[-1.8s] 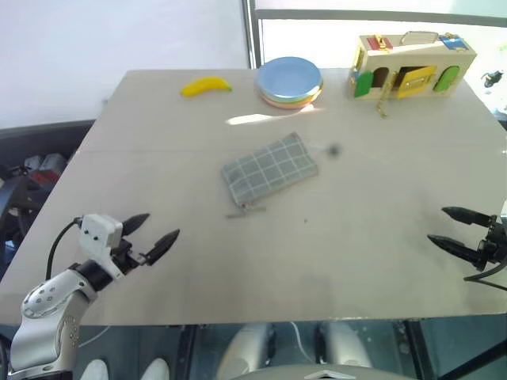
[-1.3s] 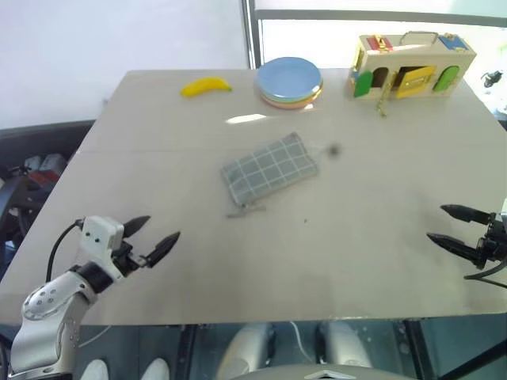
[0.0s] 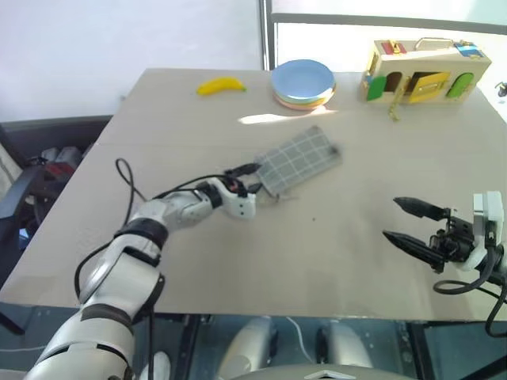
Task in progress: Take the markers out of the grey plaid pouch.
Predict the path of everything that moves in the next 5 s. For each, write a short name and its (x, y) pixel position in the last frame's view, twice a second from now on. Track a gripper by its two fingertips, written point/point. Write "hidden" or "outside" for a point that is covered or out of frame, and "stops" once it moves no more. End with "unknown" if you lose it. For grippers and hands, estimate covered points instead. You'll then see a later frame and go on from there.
grey plaid pouch: (298, 161) (302, 159) (296, 159) (292, 159) (300, 156) (307, 154) (329, 159) (343, 162) (342, 163) (343, 164) (347, 165)
left gripper: (262, 165)/(264, 184) (276, 170)/(276, 174) (277, 178)/(278, 187) (256, 182)/(257, 197) (271, 172)/(272, 181) (283, 164)/(284, 169) (303, 167)/(304, 171) (315, 170)/(316, 174) (315, 173)/(316, 177) (311, 174)/(312, 178) (300, 171)/(301, 175)
right gripper: (393, 199)/(382, 231) (382, 198)/(368, 230) (373, 193)/(355, 226) (384, 191)/(365, 222) (386, 187)/(365, 218) (387, 184)/(367, 214) (358, 188)/(337, 207) (332, 188)/(317, 197) (325, 183)/(321, 186) (358, 172)/(355, 175) (409, 154)/(402, 159)

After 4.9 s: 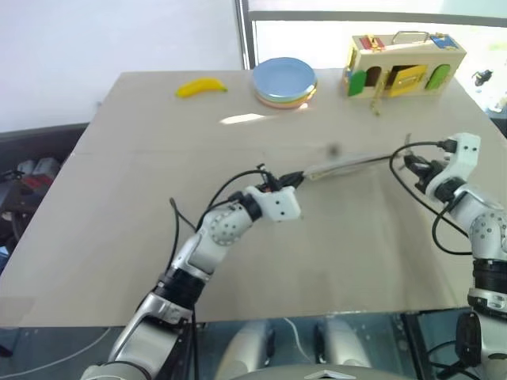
grey plaid pouch: (351, 164) (334, 167) (342, 165) (345, 166) (347, 172) (350, 179) (357, 184) (354, 196) stops
green highlighter: hidden hidden hidden hidden hidden (350, 184) hidden hidden hidden (354, 199) (356, 199)
left gripper: (304, 172)/(305, 176) (284, 168)/(287, 172) (295, 169)/(297, 173) (300, 172)/(303, 176) (309, 172)/(312, 176) (316, 172)/(319, 176) (316, 181)/(318, 184) (315, 194)/(317, 197) (315, 196)/(316, 199) (315, 198)/(316, 201) (317, 199)/(318, 203)
right gripper: (407, 155)/(404, 159) (414, 147)/(394, 156) (353, 163)/(352, 166) (341, 163)/(339, 168) (340, 167)/(342, 183) (350, 173)/(357, 200) (351, 181)/(358, 198) (343, 194)/(353, 207) (343, 194)/(353, 207) (344, 195)/(353, 207) (352, 197)/(356, 203)

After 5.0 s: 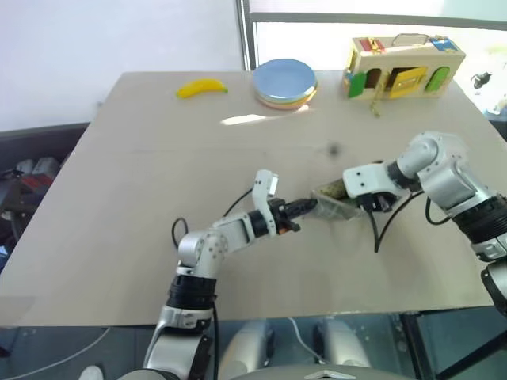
grey plaid pouch: (352, 196) (353, 192) (353, 177) (351, 175) (334, 171) (323, 167) (327, 172) (330, 178) (333, 179) (335, 191) (337, 199)
green highlighter: (356, 199) (363, 186) (364, 176) (375, 170) (395, 187) (414, 218) stops
black marker with red cap: hidden hidden hidden (352, 180) (335, 172) (320, 168) hidden hidden hidden hidden hidden
left gripper: (317, 199)/(318, 203) (318, 197)/(319, 201) (315, 186)/(317, 189) (306, 180)/(307, 184) (296, 182)/(298, 185) (291, 187)/(292, 190) (300, 192)/(301, 196) (307, 198)/(308, 202) (313, 201)/(314, 205) (307, 197)/(308, 201) (303, 200)/(304, 203)
right gripper: (352, 197)/(356, 203) (361, 184)/(364, 192) (371, 171)/(372, 182) (385, 163)/(388, 181) (410, 170)/(403, 192) (436, 188)/(425, 214) (384, 163)/(377, 183) (340, 169)/(339, 177) (327, 182)/(330, 187) (326, 191)/(341, 205) (325, 197)/(343, 213)

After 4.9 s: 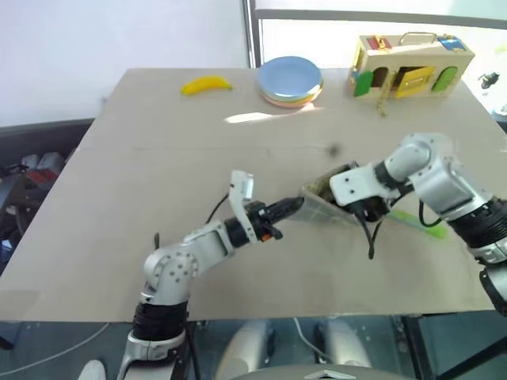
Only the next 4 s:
grey plaid pouch: (337, 197) (334, 205) (333, 203) (333, 188) (333, 172) (313, 161) (279, 162) (248, 154) (239, 162)
black marker with red cap: hidden hidden hidden hidden (353, 164) (368, 161) (416, 193) (421, 191) (427, 199)
left gripper: (303, 198)/(304, 201) (302, 208)/(303, 211) (300, 207)/(301, 211) (296, 188)/(298, 191) (302, 187)/(305, 190) (274, 171)/(276, 174) (237, 166)/(241, 169) (206, 164)/(213, 169) (203, 202)/(219, 216)
right gripper: (326, 195)/(345, 211) (322, 207)/(338, 218) (330, 208)/(334, 213) (337, 186)/(340, 191) (344, 166)/(345, 170) (365, 159)/(365, 164) (424, 193)/(420, 202) (417, 195)/(406, 216) (378, 237)/(370, 256)

